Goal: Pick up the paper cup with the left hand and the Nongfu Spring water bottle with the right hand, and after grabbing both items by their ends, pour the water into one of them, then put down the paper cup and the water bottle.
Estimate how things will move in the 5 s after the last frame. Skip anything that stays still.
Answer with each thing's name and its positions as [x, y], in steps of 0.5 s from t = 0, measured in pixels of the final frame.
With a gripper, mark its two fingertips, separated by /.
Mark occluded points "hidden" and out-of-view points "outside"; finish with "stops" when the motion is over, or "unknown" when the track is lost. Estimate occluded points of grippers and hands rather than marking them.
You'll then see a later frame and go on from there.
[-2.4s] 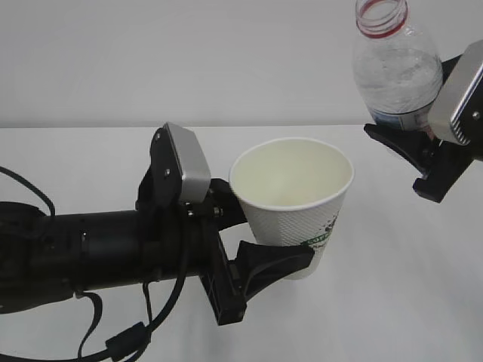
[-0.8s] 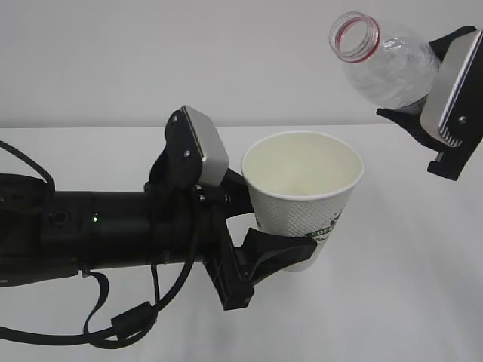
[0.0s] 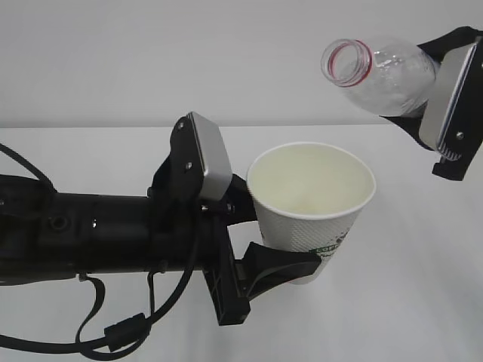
robot's right gripper: [389, 113]/[403, 61] [390, 111]/[402, 59] [392, 101]/[402, 47] [393, 100]/[401, 48] [394, 100]/[400, 48] [395, 88]/[401, 35] stops

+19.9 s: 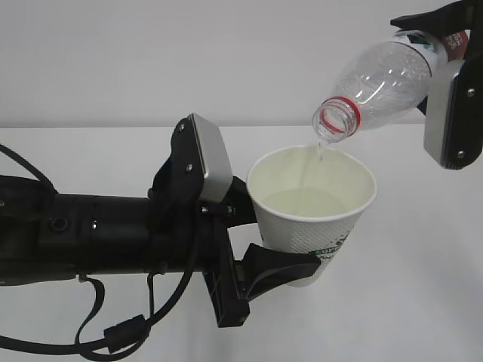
clear plastic water bottle: [392, 81] [392, 81] [392, 81] [392, 81] [392, 81] [392, 81] [392, 81] [392, 79] [394, 67] [401, 54] [408, 42]
robot's right gripper: [396, 82]/[398, 30] [396, 82]/[398, 30] [396, 82]/[398, 30] [396, 82]/[397, 30] [396, 82]/[397, 29] [396, 81]/[397, 29] [396, 81]/[397, 29] [396, 81]/[397, 29] [393, 81]/[400, 27] [388, 81]/[404, 26] [385, 80]/[407, 27]

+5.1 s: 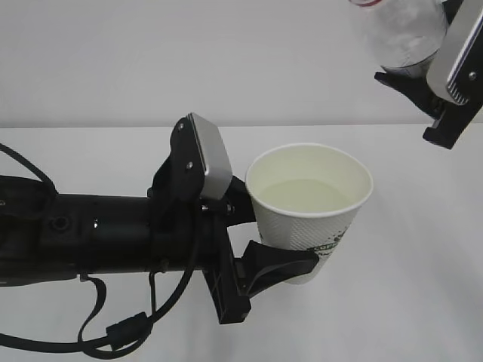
white paper cup: [306, 208] [305, 210] [305, 209] [305, 209] [306, 208] [306, 208] [303, 202] [289, 175] [238, 138] [182, 116] [136, 97]
clear plastic water bottle: [410, 39] [411, 35] [412, 41] [419, 69] [444, 89] [457, 99] stops
robot's left gripper: [292, 217]/[312, 260] [289, 219]/[309, 261] [289, 219]/[309, 261] [289, 219]/[309, 261] [290, 218]/[311, 260] [290, 218]/[311, 260] [290, 218]/[311, 260] [279, 189]/[305, 223] [231, 153]/[256, 176] [181, 129]/[207, 144] [126, 112]/[154, 121]
robot's right gripper: [384, 80]/[408, 28] [382, 78]/[410, 30] [377, 80]/[407, 35] [375, 118]/[407, 81] [398, 135]/[437, 109] [415, 135]/[457, 117] [419, 136]/[462, 123] [416, 132]/[458, 119] stops

